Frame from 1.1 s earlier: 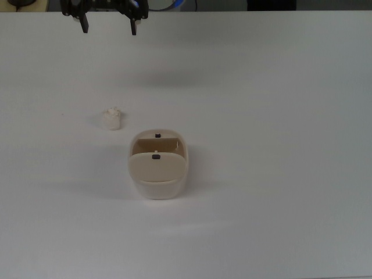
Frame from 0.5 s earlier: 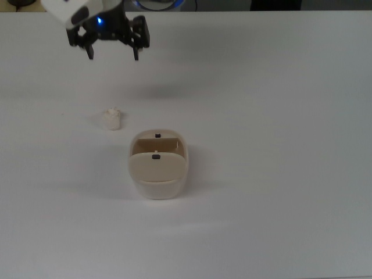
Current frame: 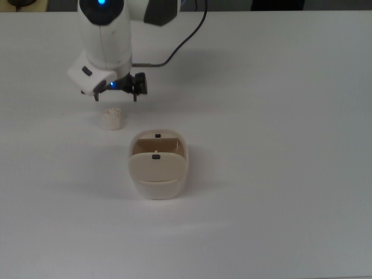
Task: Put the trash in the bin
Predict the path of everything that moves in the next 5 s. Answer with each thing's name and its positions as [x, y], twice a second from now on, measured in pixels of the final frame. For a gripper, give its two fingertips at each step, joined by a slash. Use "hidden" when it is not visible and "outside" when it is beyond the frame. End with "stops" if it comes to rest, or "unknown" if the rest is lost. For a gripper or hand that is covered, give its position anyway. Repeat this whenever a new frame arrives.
crumpled white paper: [112, 119] [111, 119] [104, 115] [112, 109] [142, 130] hidden hidden hidden hidden hidden hidden
gripper: [100, 99]/[135, 99] [97, 119]/[123, 120] [98, 118]/[111, 119] [97, 106]/[112, 107] [139, 134]/[154, 133] [131, 138]/[167, 138] [119, 94]/[161, 96] [114, 47]/[157, 50] [113, 33]/[156, 36] [110, 31]/[153, 35] [110, 31]/[154, 35]

